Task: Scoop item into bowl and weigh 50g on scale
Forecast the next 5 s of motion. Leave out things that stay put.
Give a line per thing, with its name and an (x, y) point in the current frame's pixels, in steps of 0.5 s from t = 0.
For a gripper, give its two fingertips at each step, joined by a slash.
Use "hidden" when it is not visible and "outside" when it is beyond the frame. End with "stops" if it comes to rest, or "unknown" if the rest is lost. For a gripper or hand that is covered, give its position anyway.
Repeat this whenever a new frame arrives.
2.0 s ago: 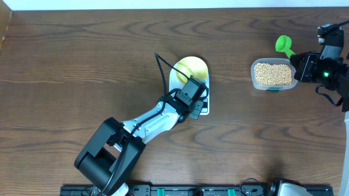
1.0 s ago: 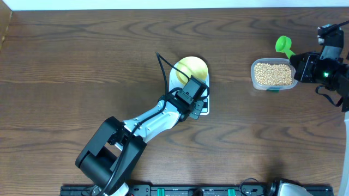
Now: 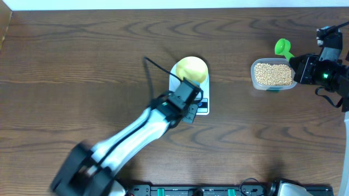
green plastic scoop: (285, 50) (283, 54) (285, 56) (288, 58) (292, 60) (297, 63) (293, 57) (287, 48) (287, 46) (288, 44) (288, 43)
robot's left gripper: (187, 106)/(187, 106) (144, 90)/(153, 91) (90, 97)/(121, 89) (96, 96)/(126, 91) (101, 97)/(129, 93) (101, 98)/(130, 94) (101, 98)/(130, 94) (101, 98)/(130, 94) (101, 98)/(130, 94) (139, 94)/(165, 92) (164, 98)/(171, 98)
robot's right gripper: (291, 61)/(291, 61) (290, 66)/(290, 66) (289, 69)/(289, 69) (290, 70)/(290, 70) (297, 69)/(297, 69) (300, 74)/(300, 74) (303, 63)/(303, 63) (295, 60)/(295, 60) (297, 52)/(297, 52) (294, 58)/(294, 58) (295, 55)/(295, 55)

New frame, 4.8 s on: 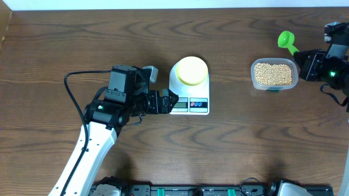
robot's left gripper: (156, 98)/(177, 98) (165, 104)/(166, 104) (177, 109)/(177, 109) (187, 104)/(188, 104) (189, 100)/(190, 101) (181, 103)/(182, 103) (187, 99)/(188, 99) (190, 102)/(191, 102) stops

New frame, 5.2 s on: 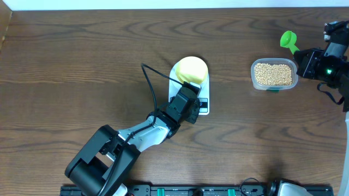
green plastic scoop: (290, 42) (290, 42) (290, 43) (290, 43) (290, 44) (289, 45) (289, 46) (291, 41) (292, 39) (293, 38) (295, 36)
robot's left gripper: (193, 102)/(193, 102) (192, 102)/(193, 102) (192, 102)/(193, 103) (192, 102)/(193, 102) (192, 103)/(193, 103) (191, 103)/(192, 104) (184, 107)/(185, 108) (137, 98)/(141, 99) (106, 113)/(139, 114) (104, 123)/(136, 125) (101, 126)/(133, 128)
robot's right gripper: (296, 55)/(296, 55) (296, 55)/(296, 55) (296, 55)/(296, 55) (296, 55)/(296, 55) (295, 56)/(295, 56) (295, 57)/(295, 57) (295, 57)/(295, 57) (294, 58)/(294, 58) (297, 51)/(297, 51) (299, 49)/(299, 49) (301, 48)/(301, 48)

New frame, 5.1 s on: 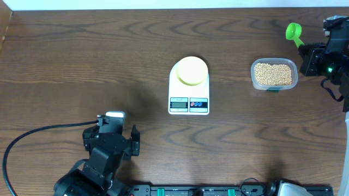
green plastic scoop: (296, 35) (296, 30) (292, 29) (282, 37) (282, 40) (284, 44) stops
robot's left gripper: (101, 125)/(133, 128) (106, 101)/(139, 101) (141, 93)/(170, 107) (167, 110)/(169, 112) (174, 106)/(175, 107) (181, 114)/(181, 114) (188, 107)/(189, 107) (192, 104)/(193, 105) (193, 102)/(194, 103) stops
robot's right gripper: (301, 48)/(301, 48) (302, 41)/(302, 41) (295, 46)/(295, 46) (289, 50)/(289, 50) (290, 55)/(290, 55) stops

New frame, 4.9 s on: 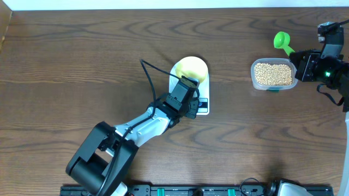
green plastic scoop: (284, 44) (284, 44) (284, 44) (284, 44) (284, 45) (284, 45) (282, 51) (281, 58) (290, 55) (294, 52) (294, 49)
robot's left gripper: (192, 101)/(193, 101) (192, 102)/(193, 102) (192, 102)/(193, 102) (192, 103)/(193, 103) (192, 103)/(193, 103) (185, 93)/(186, 94) (178, 102)/(179, 102) (168, 98)/(170, 98) (155, 92)/(164, 93) (166, 84)/(167, 84) (185, 101)/(186, 101)
robot's right gripper: (291, 56)/(291, 56) (291, 56)/(291, 56) (291, 56)/(291, 56) (291, 56)/(291, 56) (291, 57)/(291, 57) (291, 57)/(291, 57) (290, 61)/(290, 61) (288, 71)/(288, 71) (298, 63)/(298, 63) (300, 61)/(300, 61) (297, 60)/(297, 60)

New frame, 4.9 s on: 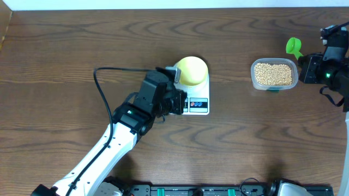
green plastic scoop: (296, 50) (287, 48) (286, 51) stops
robot's left gripper: (185, 96)/(186, 96) (188, 106)/(189, 106) (189, 106)/(189, 106) (192, 101)/(193, 101) (190, 103)/(190, 103) (190, 100)/(191, 100) (191, 103)/(191, 103) stops
robot's right gripper: (300, 60)/(300, 60) (293, 60)/(293, 60) stops

